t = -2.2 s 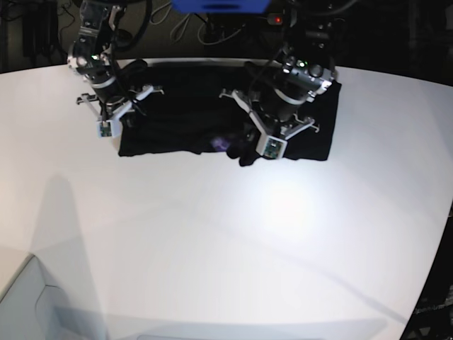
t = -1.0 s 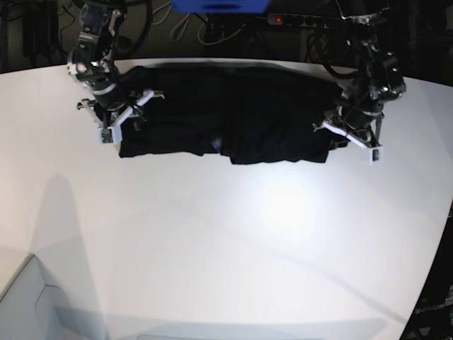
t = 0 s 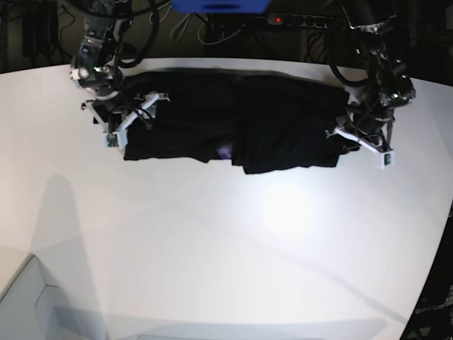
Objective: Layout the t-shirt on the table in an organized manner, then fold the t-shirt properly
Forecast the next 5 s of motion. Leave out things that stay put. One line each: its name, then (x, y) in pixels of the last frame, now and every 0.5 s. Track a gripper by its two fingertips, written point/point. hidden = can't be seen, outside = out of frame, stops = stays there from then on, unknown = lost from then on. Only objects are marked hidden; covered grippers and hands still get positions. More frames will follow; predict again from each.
black t-shirt: (235, 121) (237, 123) (231, 127) (258, 129) (280, 130) (291, 132) (296, 133) (299, 133) (301, 133) (302, 132) (303, 130)
robot's left gripper: (347, 151)/(338, 153) (350, 154)/(341, 156) (374, 165)/(365, 167) (366, 142)/(357, 145) (362, 144)/(354, 146) (354, 145)/(345, 147) (354, 145)/(345, 147) (375, 159)/(365, 160) (378, 118)/(369, 119) (373, 125)/(364, 126) (373, 125)/(364, 126)
robot's right gripper: (154, 123)/(130, 125) (148, 126)/(144, 127) (139, 145)/(135, 146) (190, 145)/(186, 147) (267, 153)/(264, 156) (315, 138)/(312, 142) (336, 135)/(334, 139) (339, 148)/(337, 151) (340, 147)/(338, 151) (340, 132)/(332, 145) (350, 147)/(338, 166)

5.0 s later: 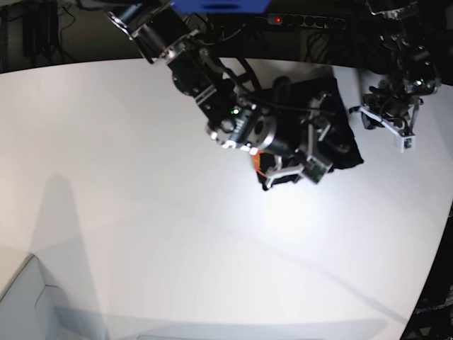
black t-shirt: (303, 130) (303, 131) (303, 130) (303, 130) (302, 130) (297, 133) (272, 140) (247, 148) (232, 160) (221, 168) (220, 167)
robot's left gripper: (373, 125)/(364, 126) (382, 127)/(373, 127) (402, 144)/(393, 145) (398, 160)/(378, 163) (368, 123)/(343, 129) (340, 123)/(317, 129) (324, 134)/(312, 138) (277, 165)/(272, 163) (238, 190)/(236, 184) (212, 191)/(212, 184) (217, 212)/(215, 183)
robot's right gripper: (350, 147)/(338, 166) (336, 128)/(322, 144) (329, 116)/(317, 130) (308, 149)/(292, 165) (259, 164)/(238, 178) (258, 158)/(237, 171) (249, 156)/(228, 170) (184, 168)/(161, 176) (124, 151)/(102, 153) (104, 141)/(82, 141) (105, 144)/(82, 144)

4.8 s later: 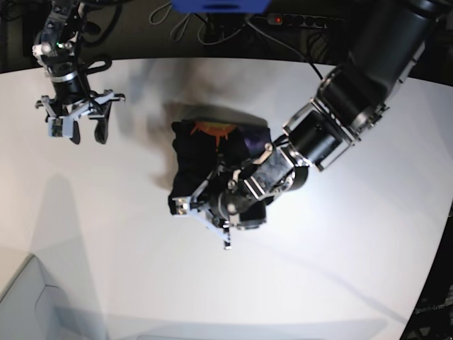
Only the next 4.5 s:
black t-shirt: (219, 169) (220, 163) (221, 157) stops
robot's left gripper: (213, 194)/(213, 184) (212, 259)/(205, 225) (345, 252)/(320, 228) (416, 177)/(387, 162) (426, 158)/(397, 144) (420, 126)/(396, 118) (366, 54)/(366, 54) (318, 30)/(318, 30) (317, 32)/(317, 32) (315, 38)/(315, 38)
robot's right gripper: (104, 144)/(82, 144) (121, 145)/(98, 146) (178, 158)/(177, 158) (220, 138)/(219, 138) (215, 128)/(214, 128) (152, 119)/(151, 119) (98, 61)/(98, 61) (129, 23)/(128, 22) (144, 20)/(143, 19) (123, 10)/(122, 10)

